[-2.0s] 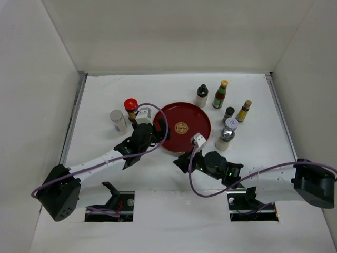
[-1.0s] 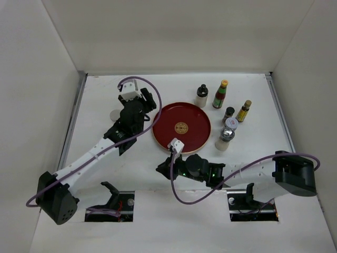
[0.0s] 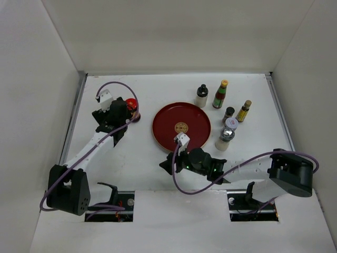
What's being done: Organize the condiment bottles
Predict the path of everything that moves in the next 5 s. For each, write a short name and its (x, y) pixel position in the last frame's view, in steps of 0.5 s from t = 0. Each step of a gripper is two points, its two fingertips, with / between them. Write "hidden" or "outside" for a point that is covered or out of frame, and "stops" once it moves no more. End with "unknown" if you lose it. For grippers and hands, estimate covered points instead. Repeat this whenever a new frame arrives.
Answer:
red-lidded sauce jar: (132, 110) (132, 110) (132, 110) (132, 110) hidden hidden hidden hidden (144, 109) (164, 111) (163, 110)
robot's left gripper: (105, 119)/(121, 111) (110, 120)/(120, 115) (149, 97)/(160, 95) (161, 101)/(172, 100) (166, 97)/(177, 97) (157, 97)/(175, 96) (123, 104)/(141, 98) (126, 107)/(138, 103) (135, 105)/(148, 103) (156, 106)/(168, 105) (155, 105)/(171, 103)
robot's right gripper: (159, 164)/(166, 157) (158, 166)/(165, 159) (152, 185)/(158, 172) (183, 154)/(185, 150) (186, 148)/(189, 144) (191, 145)/(194, 140) (184, 149)/(194, 138) (184, 147)/(195, 137) (185, 145)/(196, 136) (187, 142)/(198, 134) (192, 139)/(194, 137)

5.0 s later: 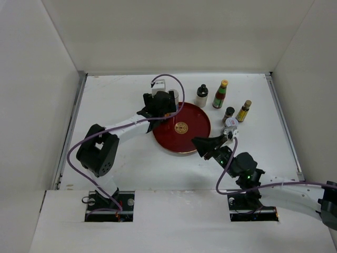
salt grinder with clear dark top: (225, 139) hidden (225, 139) (225, 139) (216, 136) (192, 129) (164, 127) stops
short white-lidded jar: (230, 126) (230, 126) hidden hidden hidden (230, 126) (230, 126) (230, 126) (230, 126) hidden (205, 126)
robot's left gripper: (155, 104)/(171, 103) (137, 104)/(156, 100) (125, 131)/(140, 123) (129, 130)/(143, 122) stops
robot's right gripper: (192, 139)/(194, 137) (196, 127)/(212, 125) (224, 120)/(243, 126) (217, 129)/(236, 132) (220, 129)/(234, 131) (181, 118)/(195, 117) (158, 119)/(170, 116) (177, 111)/(196, 108) (225, 115)/(243, 120) (224, 120)/(236, 124) (199, 118)/(212, 119)

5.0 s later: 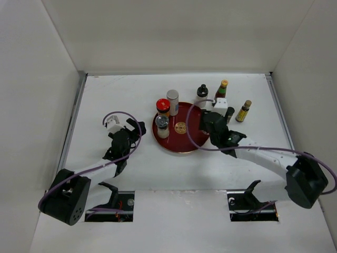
short white-lidded jar: (206, 126) (176, 136) (172, 140) stops
white bottle with black cap: (202, 96) (202, 96) (202, 96) (202, 96) (201, 96) (199, 93) (186, 107) (180, 119) stops
robot's right gripper: (203, 119)/(216, 119) (167, 135)/(179, 132) (170, 120)/(187, 117) (195, 92)/(212, 93) (195, 87)/(211, 89) (197, 90)/(209, 90) (183, 100)/(195, 99) (172, 114)/(185, 111) (198, 86)/(215, 88) (220, 78)/(237, 81) (222, 83)/(229, 84)

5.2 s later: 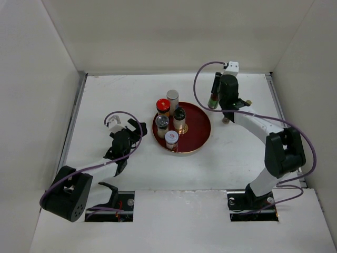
green-labeled sauce bottle with yellow cap: (216, 95) (194, 100) (189, 103) stops
small black-capped spice jar: (228, 115) (228, 115) hidden (228, 115) hidden hidden (197, 116) stops
robot's right gripper: (215, 82)/(222, 83) (188, 91)/(194, 90) (183, 88)/(199, 87) (222, 96)/(238, 102) (225, 106)/(236, 110) (217, 100)/(226, 102) (193, 110)/(201, 110) (191, 110)/(205, 111) (235, 90)/(252, 97) (244, 99)/(255, 104) (245, 100)/(251, 102)

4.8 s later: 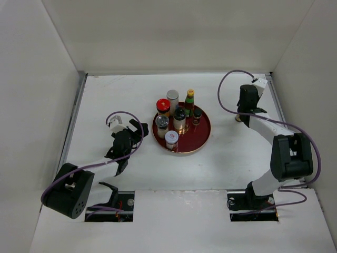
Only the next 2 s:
small yellow-labeled bottle: (243, 111) (224, 113) (196, 128) (192, 129) (192, 129)
robot's left gripper: (133, 132)/(146, 124) (132, 132)/(145, 124) (130, 130)/(143, 122) (127, 131)/(140, 122) (126, 132)/(140, 121)
robot's right gripper: (246, 100)/(251, 102) (224, 103)/(231, 105) (191, 119)/(197, 119) (187, 116)/(205, 114) (229, 120)/(241, 130)

